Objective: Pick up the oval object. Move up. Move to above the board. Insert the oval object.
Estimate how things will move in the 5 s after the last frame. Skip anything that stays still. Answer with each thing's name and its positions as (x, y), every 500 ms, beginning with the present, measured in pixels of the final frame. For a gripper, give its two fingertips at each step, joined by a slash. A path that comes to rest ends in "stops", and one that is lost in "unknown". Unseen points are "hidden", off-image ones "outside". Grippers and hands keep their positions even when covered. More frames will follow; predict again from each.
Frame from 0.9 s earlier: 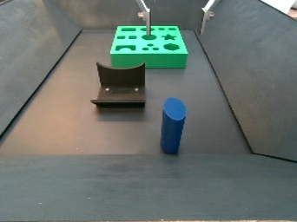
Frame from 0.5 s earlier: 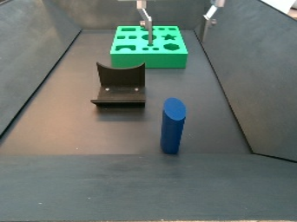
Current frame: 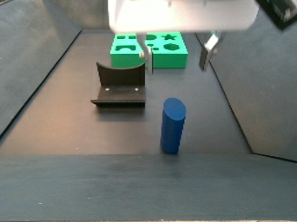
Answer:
blue oval peg: (173, 126) (173, 126) (174, 125) (175, 124) (176, 122) (182, 113) (187, 105) (203, 93) (230, 49) (218, 23) (190, 4)
gripper: (153, 69)/(198, 66) (154, 100)/(198, 96) (152, 122)/(196, 116) (164, 118)/(184, 115) (163, 117)/(183, 114) (167, 106)/(187, 103) (174, 98)/(197, 93) (185, 84)/(214, 77) (200, 42)/(239, 34) outside outside

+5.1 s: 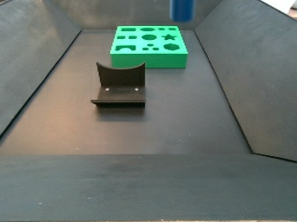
blue oval peg: (184, 0) (178, 0) hidden hidden hidden hidden hidden (151, 0) (151, 0) (150, 3) (148, 9)
gripper: outside outside outside outside outside outside outside outside outside outside (150, 1)/(151, 5)

